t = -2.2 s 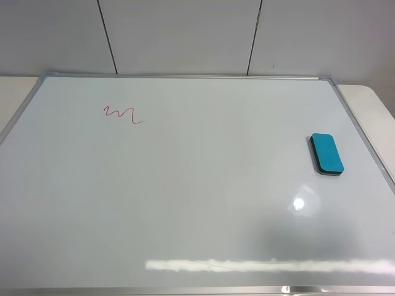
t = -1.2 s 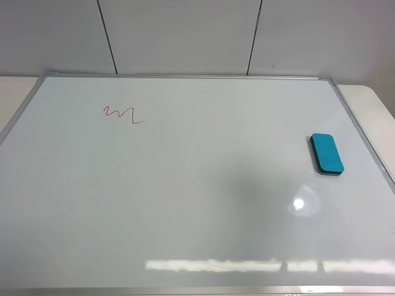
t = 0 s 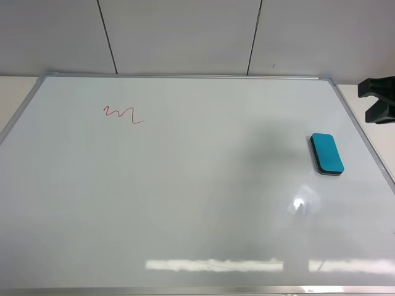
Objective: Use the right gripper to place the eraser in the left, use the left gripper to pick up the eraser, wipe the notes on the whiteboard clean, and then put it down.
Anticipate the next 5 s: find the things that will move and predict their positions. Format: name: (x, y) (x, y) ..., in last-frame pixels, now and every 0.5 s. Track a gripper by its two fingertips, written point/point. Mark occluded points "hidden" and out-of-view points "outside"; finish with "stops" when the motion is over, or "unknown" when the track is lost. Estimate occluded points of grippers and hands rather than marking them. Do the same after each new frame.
blue whiteboard eraser: (327, 154) (327, 154) (327, 154) (326, 154) (316, 150) (273, 143) (198, 148) (130, 158) (93, 169) (89, 168) (96, 160)
right gripper: (366, 122)/(368, 120) (367, 133)/(369, 132) (354, 141)/(357, 139) (335, 143)/(337, 142) (316, 147)/(319, 146) (272, 140)/(276, 139) (198, 143)/(201, 142) (129, 154)/(133, 152) (92, 166)/(96, 163) (79, 168)/(96, 162) (62, 169)/(116, 153)

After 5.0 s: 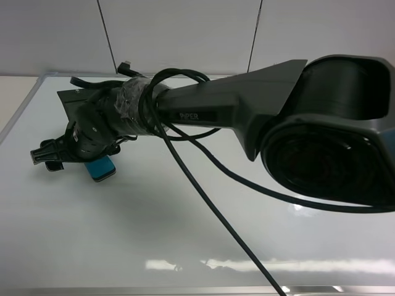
right gripper: (60, 169)/(117, 152) (51, 105)/(117, 96) (111, 58)/(171, 47) (169, 13)/(223, 1) outside outside outside outside outside outside outside

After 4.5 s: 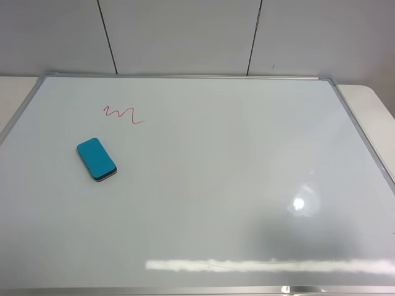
left gripper: outside outside outside outside outside (0, 144)/(31, 122) (36, 141)/(88, 121) (70, 149)/(118, 130) (57, 161)/(107, 145) (61, 150)/(113, 137) (60, 158)/(111, 141)

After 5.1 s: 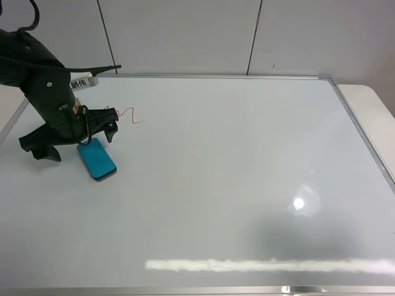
blue whiteboard eraser: (96, 160) (96, 160) (96, 160) (96, 160) (98, 161) (84, 147) (74, 119) (81, 99) (93, 101) (98, 109) (104, 113)
left gripper: (60, 160)/(110, 142) (70, 170)/(119, 153) (72, 167)/(120, 152) (76, 168)/(116, 155) (84, 165)/(113, 160) (71, 149)/(99, 150) (61, 119)/(89, 122) (69, 99)/(94, 102) (82, 102)/(105, 105) (88, 109)/(110, 113) (94, 112)/(116, 116)

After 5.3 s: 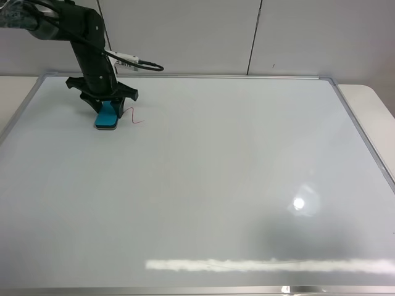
blue whiteboard eraser: (108, 114) (136, 123) (144, 126) (113, 113) (73, 107) (79, 109) (91, 125) (98, 142) (106, 157) stops
left gripper: (99, 113)/(120, 117) (126, 121)/(146, 127) (134, 124)/(155, 131) (103, 113)/(124, 117) (62, 109)/(84, 110) (69, 109)/(92, 112) (80, 125)/(104, 130) (87, 143)/(112, 147) (91, 156)/(118, 158) (58, 117)/(108, 120) (25, 78)/(99, 81)

